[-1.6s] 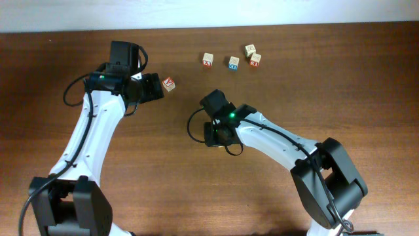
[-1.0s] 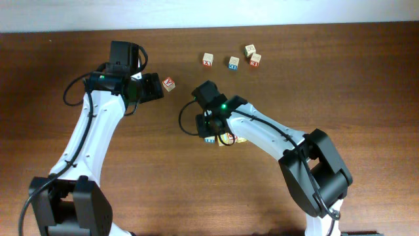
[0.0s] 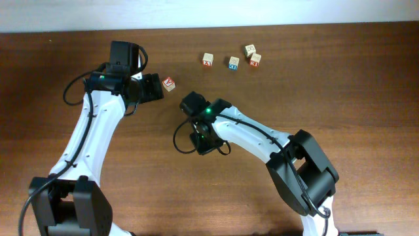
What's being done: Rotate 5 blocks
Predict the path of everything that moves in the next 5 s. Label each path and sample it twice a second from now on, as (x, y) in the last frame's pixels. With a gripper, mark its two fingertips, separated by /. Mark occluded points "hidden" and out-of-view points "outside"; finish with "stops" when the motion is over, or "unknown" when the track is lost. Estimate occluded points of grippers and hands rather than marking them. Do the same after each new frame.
robot's left gripper: (133, 94)/(158, 88) (134, 95)/(160, 89) (142, 95)/(168, 90) (142, 94)/(168, 90) (149, 98)/(173, 94) (149, 98)/(173, 94) (178, 113)/(178, 113) (206, 131)/(206, 131) (213, 135)/(213, 135) stops
robot's right gripper: (206, 147)/(209, 146) (212, 120)/(218, 118) (252, 143)/(253, 143) (250, 133)/(250, 133) (246, 119)/(246, 119) (247, 124)/(247, 124) (275, 116)/(275, 116) (266, 127)/(266, 127) (265, 128)/(265, 128) (265, 131)/(265, 131) (263, 131)/(263, 131)

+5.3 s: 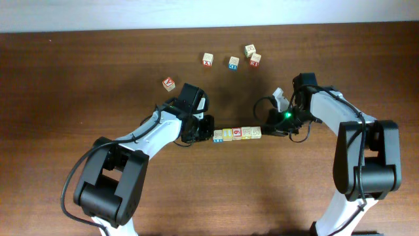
wooden block with blue side: (218, 136) (212, 137) stops
wooden block with yellow face: (227, 134) (221, 134) (216, 134) (212, 133) (210, 133) stops
wooden block with red 6: (237, 134) (230, 133) (225, 131) (218, 130) (211, 129) stops
picture block with yellow side: (246, 133) (240, 131) (234, 128) (223, 125) (213, 125) (208, 125) stops
picture block with red I: (256, 132) (249, 130) (244, 126) hidden (212, 121) stops
robot's left gripper: (212, 135)/(212, 135) (206, 136)/(206, 136) (204, 137)/(204, 137) (201, 136)/(201, 136) (202, 132)/(202, 132) (186, 126)/(186, 126) (185, 126)/(185, 126) (184, 126)/(185, 126) (139, 105)/(162, 107) (111, 96)/(142, 99) (111, 96)/(142, 99)
robot's right gripper: (261, 132)/(261, 132) (254, 128)/(254, 128) (249, 124)/(249, 124) (232, 120)/(233, 120) (214, 123)/(214, 123) (209, 119)/(209, 118) (211, 120)/(211, 120) (211, 109)/(212, 109) (265, 95)/(297, 89) (267, 90)/(300, 83) (307, 64)/(349, 57)

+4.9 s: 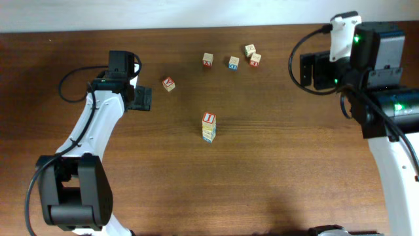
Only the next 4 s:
robot's left gripper: (111, 96)/(142, 99) (111, 96)/(142, 99) (110, 95)/(142, 99) (110, 95)/(142, 99) (79, 78)/(121, 79) (85, 114)/(126, 114) (92, 139)/(131, 137) (97, 147)/(135, 145) (100, 149)/(137, 148)
robot's right gripper: (301, 58)/(343, 49) (316, 98)/(358, 93) (305, 136)/(344, 133) (300, 143)/(336, 140) stops

